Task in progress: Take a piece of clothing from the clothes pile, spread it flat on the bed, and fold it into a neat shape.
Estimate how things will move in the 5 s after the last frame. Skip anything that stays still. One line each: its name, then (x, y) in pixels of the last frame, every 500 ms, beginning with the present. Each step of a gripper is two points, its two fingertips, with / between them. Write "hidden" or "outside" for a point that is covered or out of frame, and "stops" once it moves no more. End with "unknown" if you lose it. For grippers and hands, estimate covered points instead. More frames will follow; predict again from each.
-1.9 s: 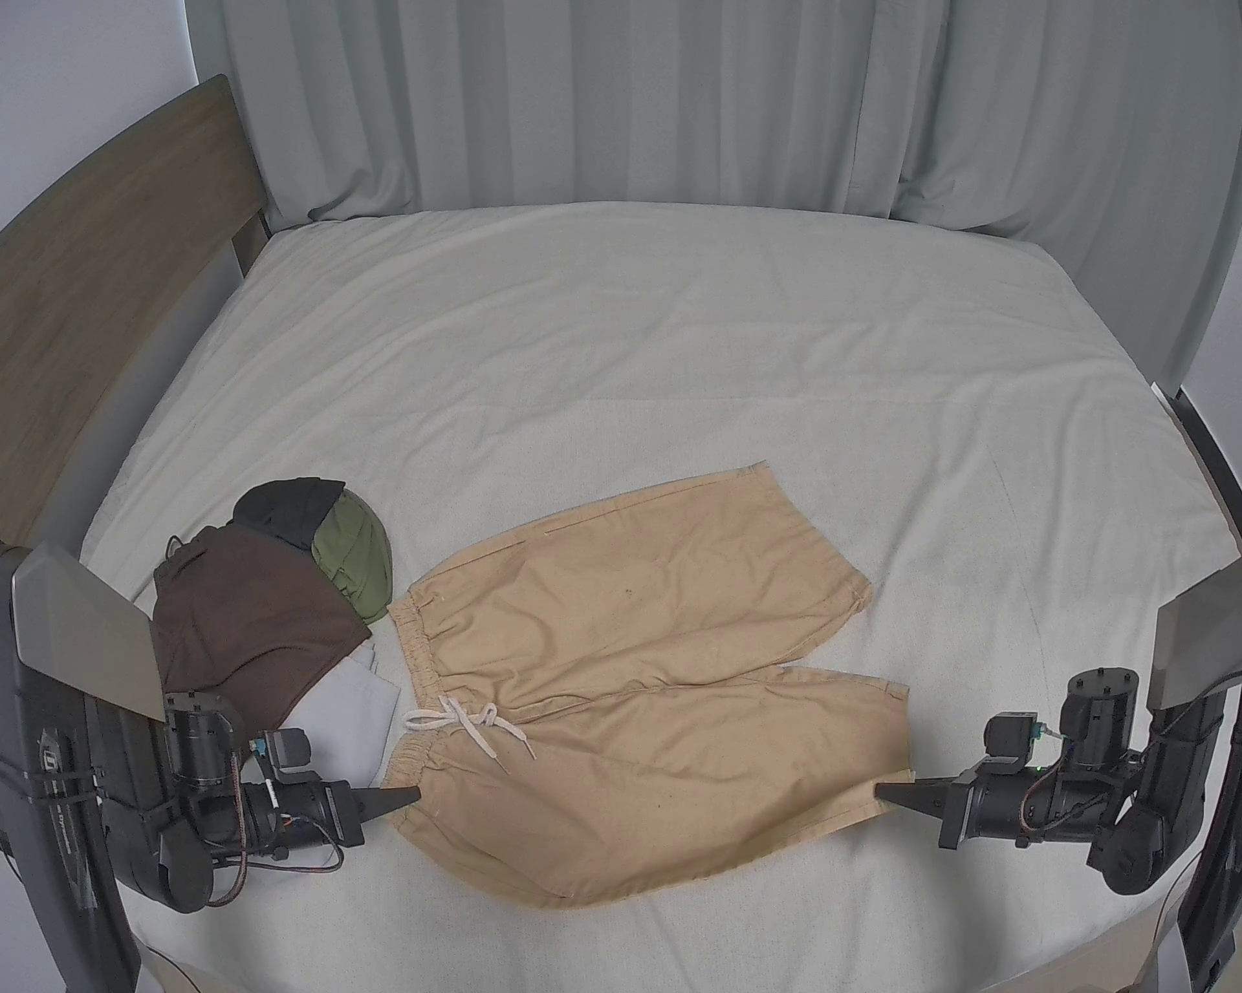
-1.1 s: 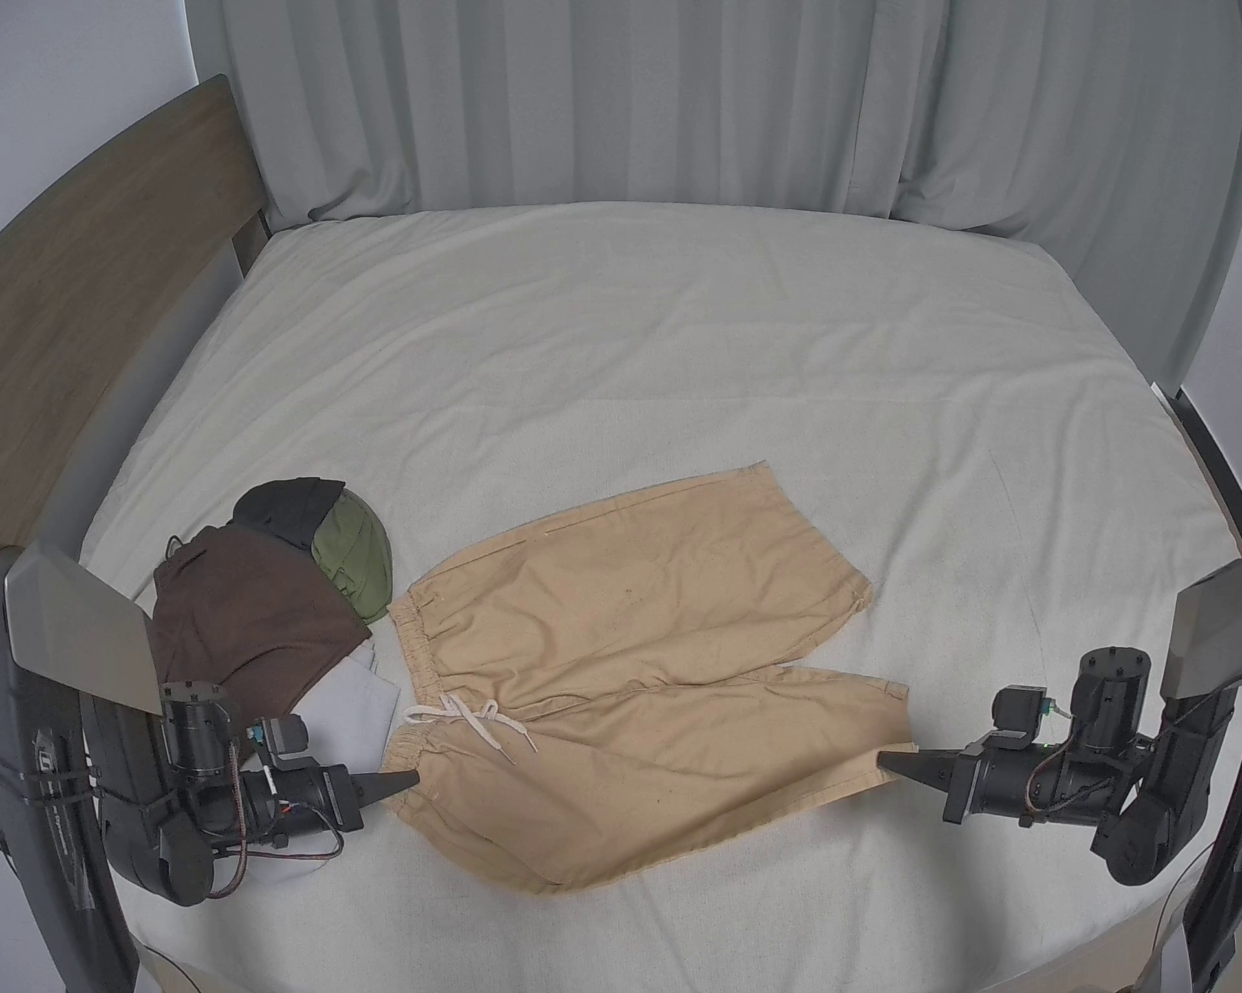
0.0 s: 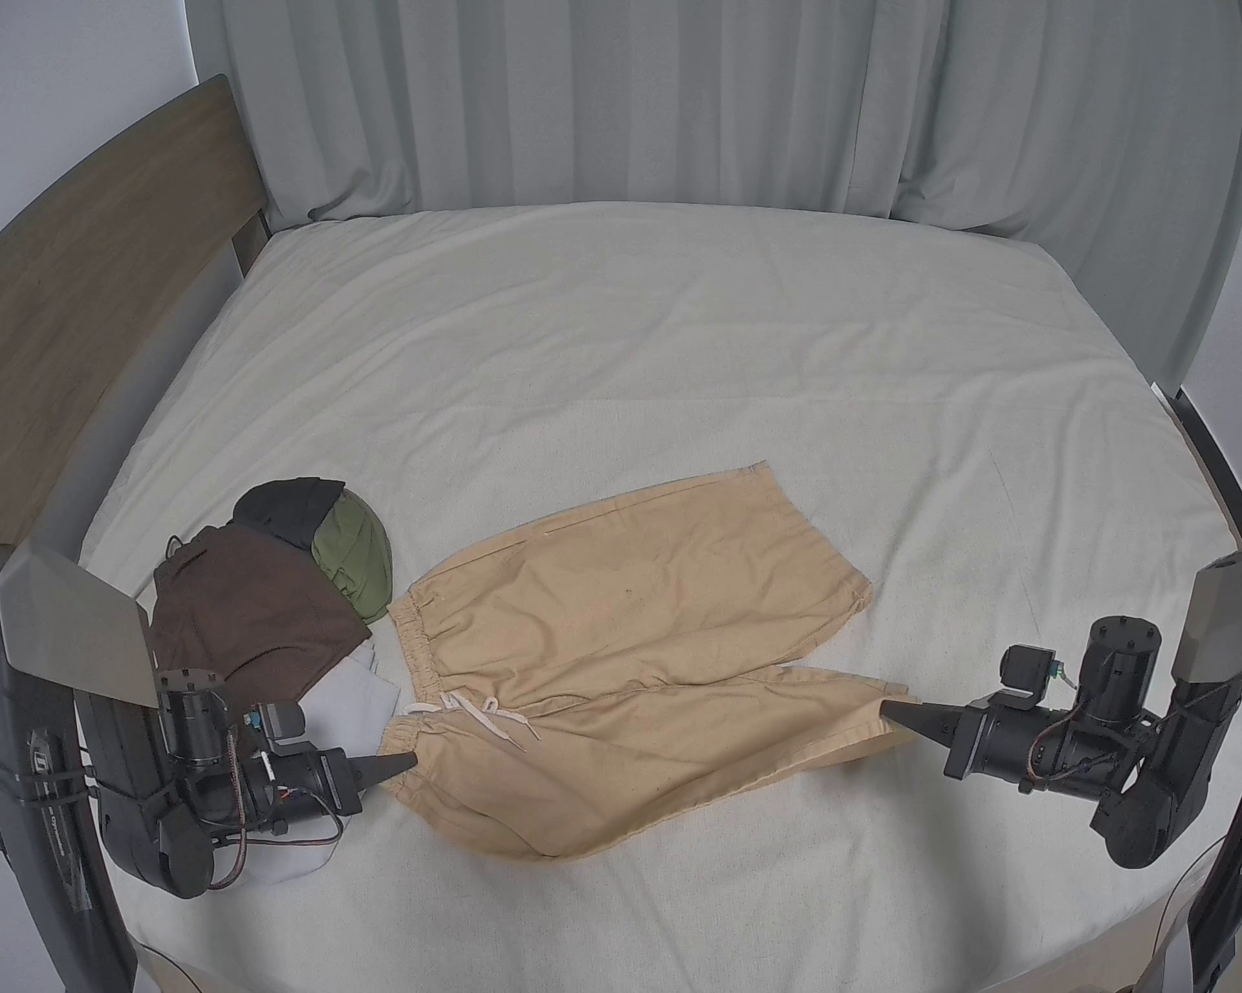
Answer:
tan shorts: (640, 663) (640, 659) (642, 654) (643, 642) (646, 629) (652, 614) (655, 605) (652, 601) (646, 599) stops
robot's left gripper: (410, 761)/(414, 761) (407, 757)/(411, 756) (406, 750)/(409, 749) (398, 723)/(402, 722) (395, 707)/(399, 705) (396, 699)/(399, 697) (389, 679)/(393, 677) (386, 666)/(390, 663) (385, 657)/(389, 655) (393, 648)/(397, 645) (394, 643)/(398, 640)
robot's right gripper: (885, 703)/(887, 702) (886, 688)/(889, 688) (888, 664)/(890, 663) (881, 627)/(884, 627) (876, 583)/(879, 583) (875, 545)/(877, 545) (864, 514)/(867, 515) (852, 485)/(854, 485) (842, 477)/(845, 477) (842, 469)/(844, 469) (832, 465)/(834, 465)

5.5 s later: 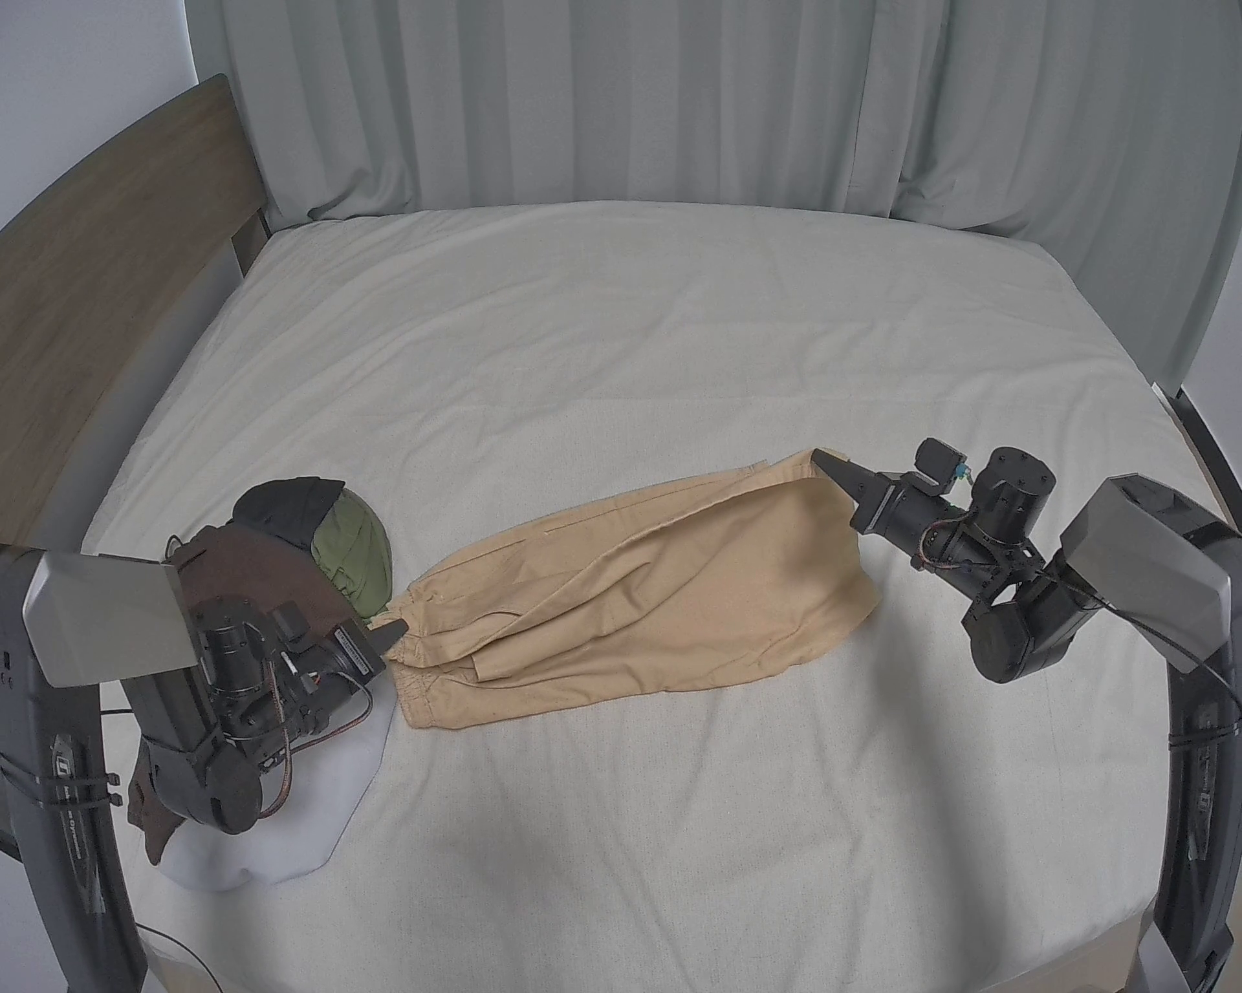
robot's left gripper: (401, 630)/(404, 627) (401, 624)/(405, 621) (389, 633)/(424, 594) (378, 625)/(416, 578) (377, 611)/(415, 563) (374, 585)/(417, 539) (381, 576)/(436, 546) (389, 592)/(464, 602) (387, 604)/(467, 644) stops
robot's right gripper: (817, 452)/(820, 452) (806, 453)/(808, 453) (793, 457)/(814, 460) (778, 478)/(824, 481) (772, 505)/(819, 506) (767, 521)/(815, 518) (763, 567)/(812, 560) (767, 623)/(816, 615) (761, 665)/(811, 658) (759, 672)/(812, 668) (743, 647)/(795, 654)

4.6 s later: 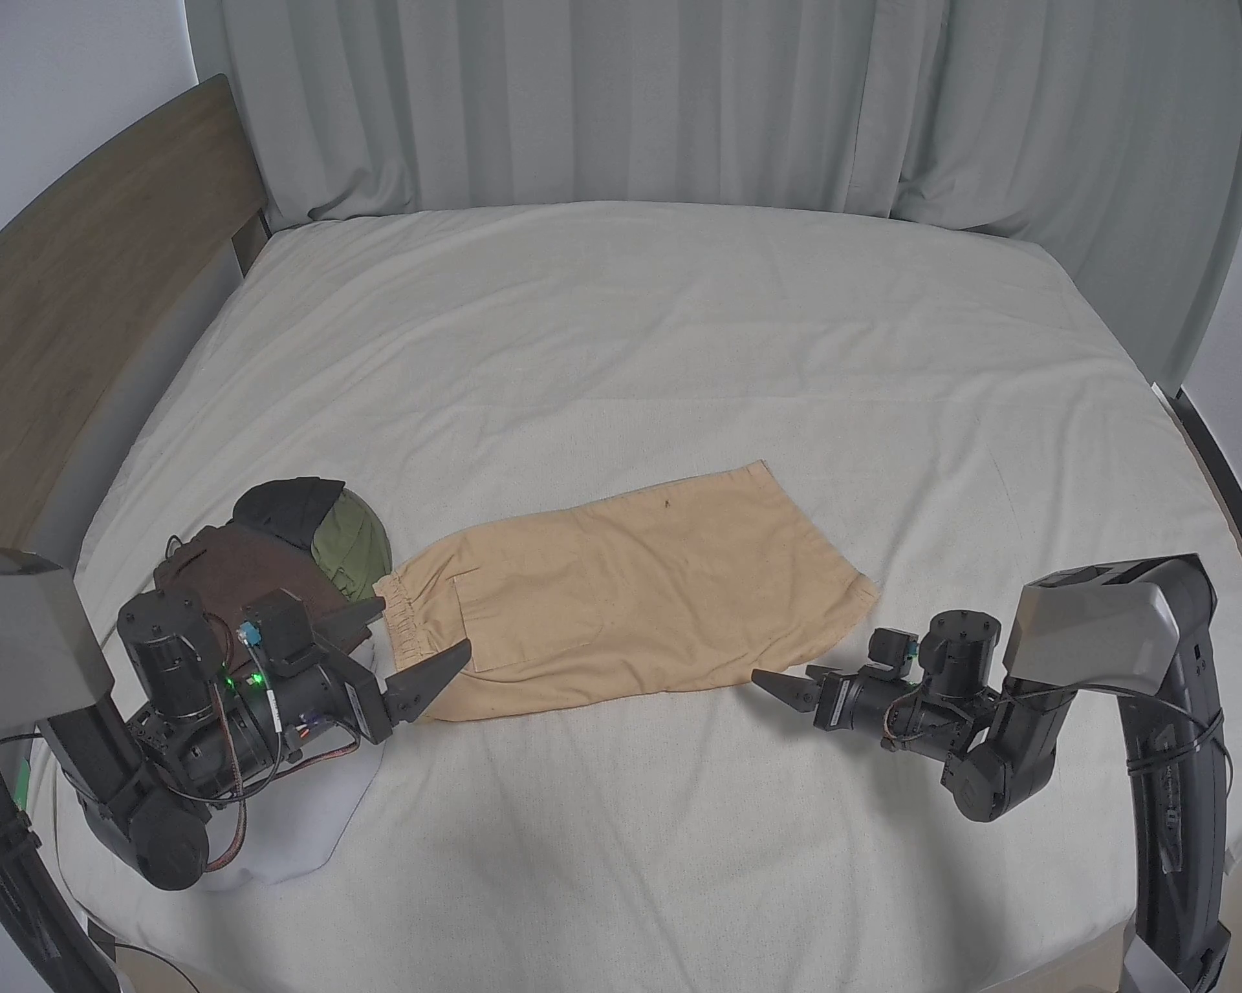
tan shorts: (627, 597) (627, 597) (627, 597) (627, 597) (633, 605) (644, 617) (657, 633) (683, 669) (699, 702) stops
robot's left gripper: (385, 606)/(466, 649) (385, 610)/(466, 653) (387, 612)/(467, 654) (388, 608)/(468, 649) (389, 586)/(468, 623) (387, 589)/(466, 623) (385, 592)/(463, 625) (384, 593)/(463, 626) (384, 597)/(463, 631) (387, 605)/(465, 638) (388, 609)/(465, 642)
robot's right gripper: (757, 670)/(809, 667) (735, 644)/(788, 652) (698, 632)/(754, 641) (717, 638)/(736, 641) (728, 649)/(731, 649) (741, 659)/(745, 659) (756, 689)/(759, 690) (788, 737)/(792, 737) (808, 772)/(812, 772) (775, 815)/(840, 810) (729, 874)/(797, 850)

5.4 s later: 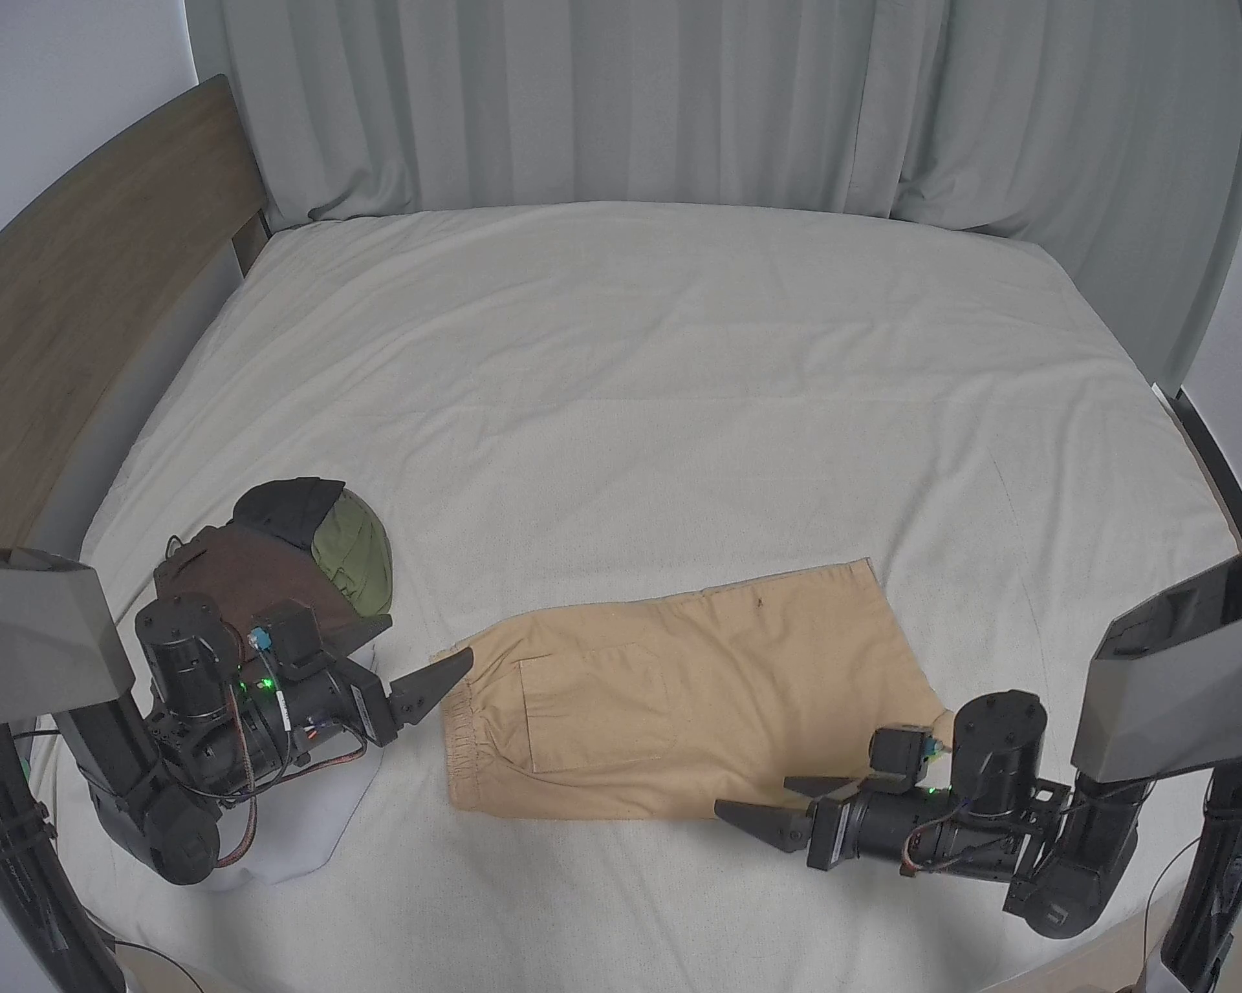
robot's left gripper: (391, 623)/(468, 657) (413, 655)/(486, 681) (425, 677)/(496, 694) (431, 697)/(500, 712) (433, 719)/(500, 727) (438, 734)/(502, 736) (453, 732)/(510, 715) (473, 729)/(530, 708) (472, 732)/(529, 711) (480, 730)/(516, 717) (494, 727)/(501, 724)
robot's right gripper: (719, 800)/(787, 777) (779, 677)/(838, 662) (793, 646)/(850, 631) (796, 643)/(852, 627) (793, 651)/(850, 635) (789, 658)/(847, 641) (782, 668)/(840, 651) stops

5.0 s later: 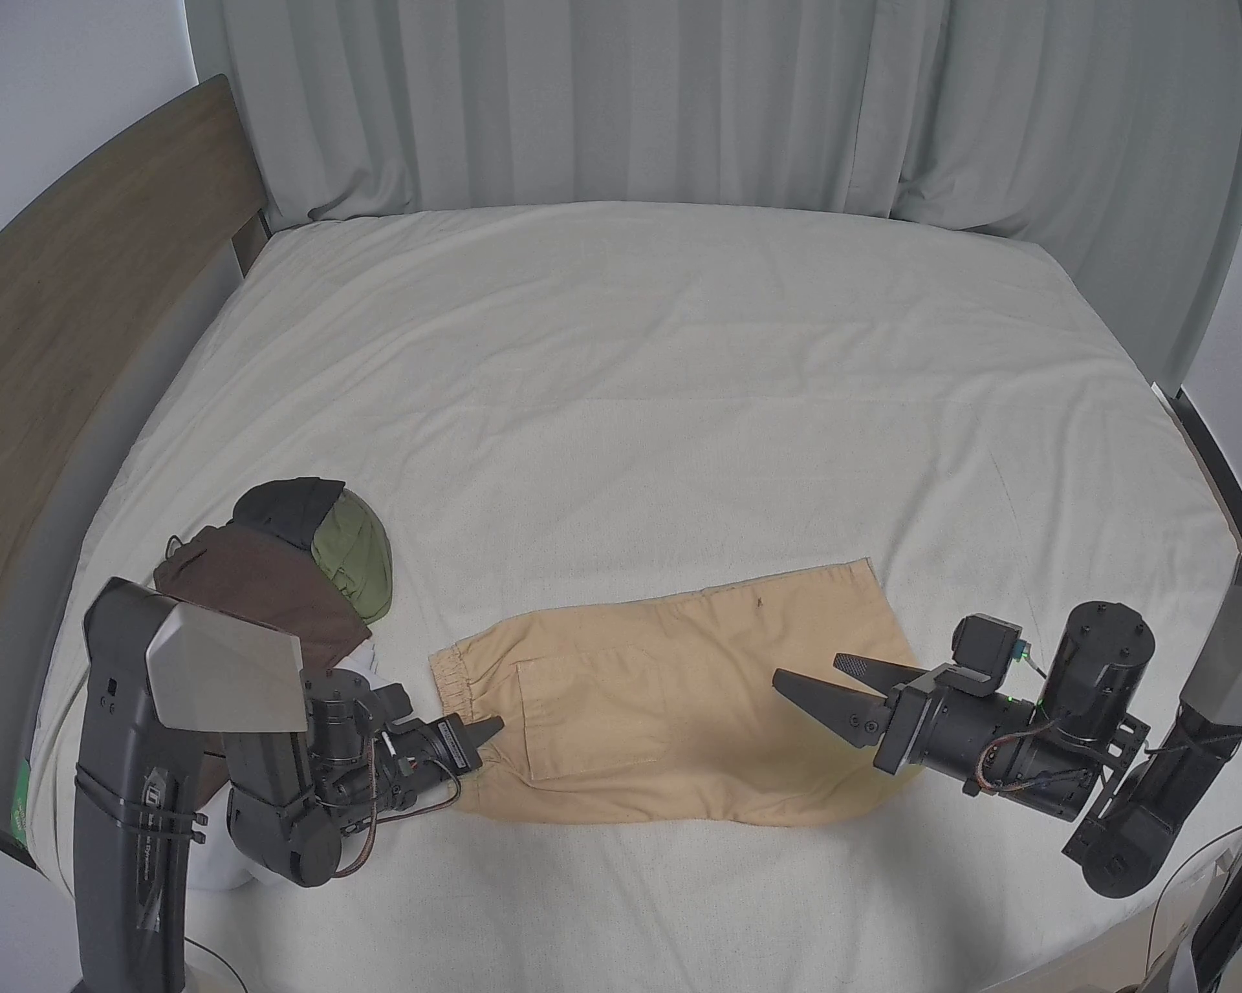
tan shorts: (697, 706) (690, 711) (684, 716) (673, 722) (643, 731) (615, 739) (597, 741) (600, 740) (615, 739) (632, 738) (650, 733)
robot's left gripper: (494, 727)/(501, 724) (493, 730)/(500, 728) (490, 743)/(497, 742) (473, 744)/(479, 742) (438, 735)/(444, 734) (400, 738)/(405, 738) (375, 724)/(379, 723) (398, 703)/(402, 701) (429, 701)/(434, 699) (472, 696)/(478, 694) (517, 671)/(523, 667)
robot's right gripper: (779, 673)/(838, 656) (779, 673)/(839, 656) (782, 671)/(841, 655) (783, 671)/(842, 655) (782, 673)/(841, 656) (783, 673)/(842, 656) (784, 671)/(843, 655) (790, 662)/(848, 646) (794, 655)/(851, 641) (808, 644)/(865, 628) (834, 607)/(888, 595)

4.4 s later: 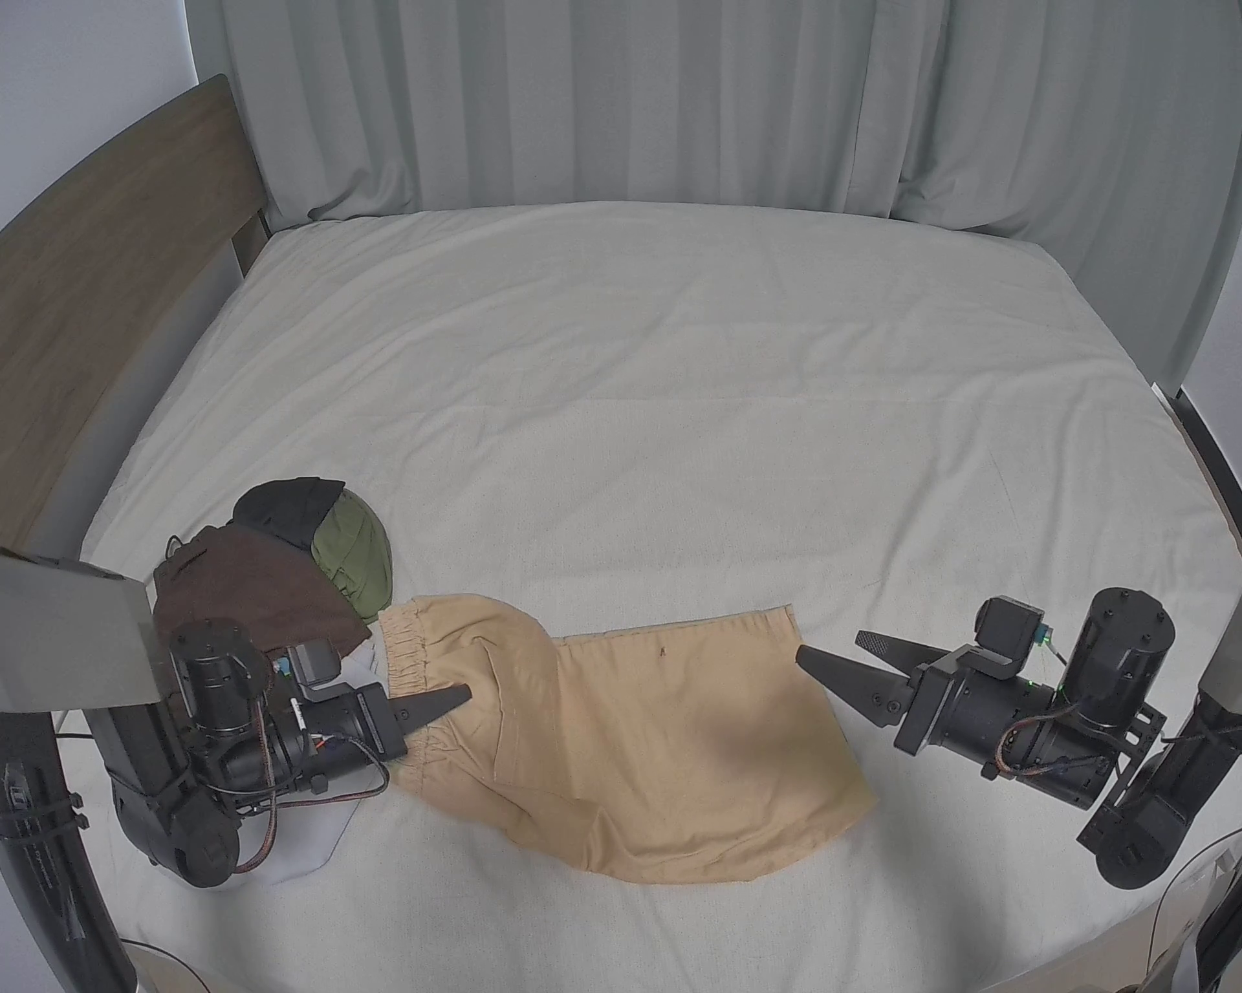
tan shorts: (629, 739) (646, 734) (669, 730) (691, 732) (701, 737) (708, 742) (713, 746) (718, 747) stops
robot's left gripper: (463, 696)/(468, 695) (506, 677)/(511, 674) (554, 651)/(559, 647) (611, 664)/(617, 660) (661, 688)/(667, 684) (700, 690)/(707, 686) (712, 708)/(719, 704) (701, 729)/(752, 708) (655, 724)/(715, 707) (541, 691)/(605, 686) (462, 675)/(529, 725)
robot's right gripper: (803, 649)/(860, 633) (826, 615)/(881, 603) (859, 551)/(908, 547) (872, 529)/(920, 529) (875, 526)/(922, 526) (878, 520)/(924, 522) (878, 520)/(924, 522) (880, 519)/(927, 522) (859, 561)/(909, 561) (818, 641)/(873, 635) (795, 672)/(853, 662)

